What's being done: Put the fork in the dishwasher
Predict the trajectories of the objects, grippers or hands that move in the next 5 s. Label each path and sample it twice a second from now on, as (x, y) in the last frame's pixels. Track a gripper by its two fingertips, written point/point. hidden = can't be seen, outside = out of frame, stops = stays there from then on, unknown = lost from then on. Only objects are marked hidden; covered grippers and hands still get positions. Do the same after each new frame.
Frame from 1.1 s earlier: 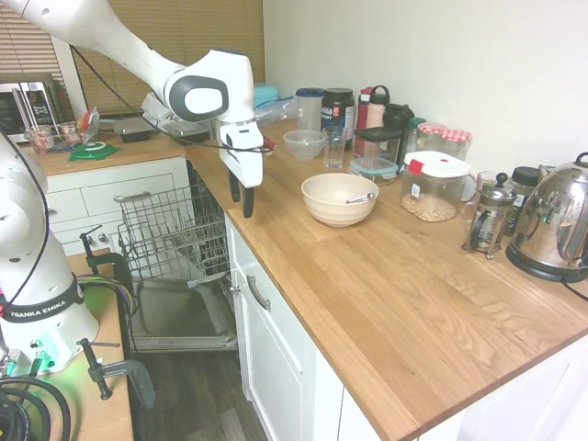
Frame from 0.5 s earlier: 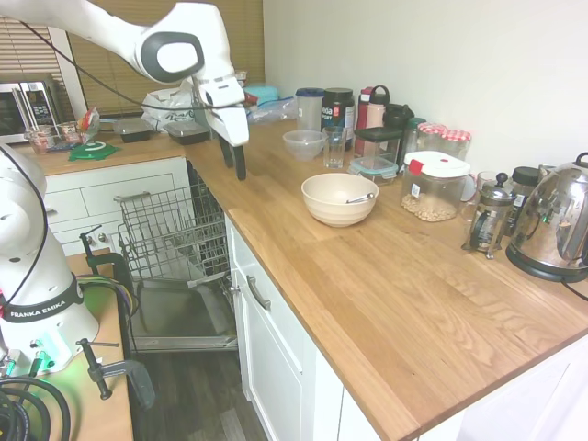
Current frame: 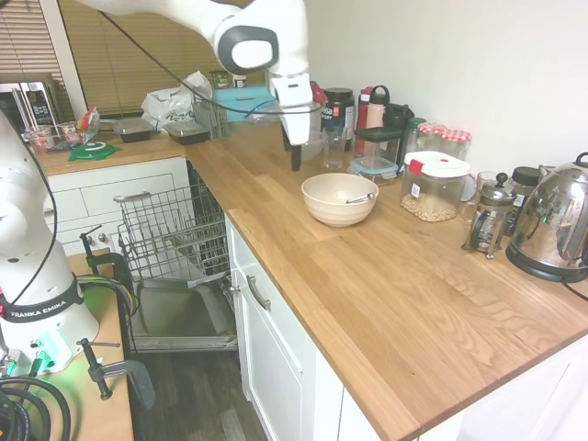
metal fork: (350, 203) (350, 203) (350, 203) (350, 203) (350, 199) (351, 186) (352, 173) (288, 163) (214, 153) (179, 161) (173, 178)
robot gripper with black fingers: (296, 170)/(288, 150) (334, 194)/(330, 175) (347, 204)/(346, 188) (349, 206)/(348, 196) (350, 204)/(350, 198) (352, 191)/(351, 186) (354, 178)/(353, 173) (290, 167)/(289, 163) (218, 156)/(215, 152) (183, 162)/(180, 159) (178, 179)/(175, 176)

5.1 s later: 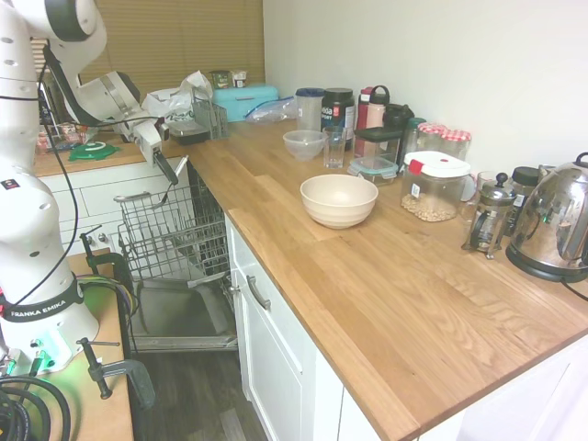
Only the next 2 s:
metal fork: (172, 183) (165, 201) (159, 209) stops
robot gripper with black fingers: (176, 184)/(174, 180) (171, 201)/(167, 197) (165, 209)/(162, 207) stops

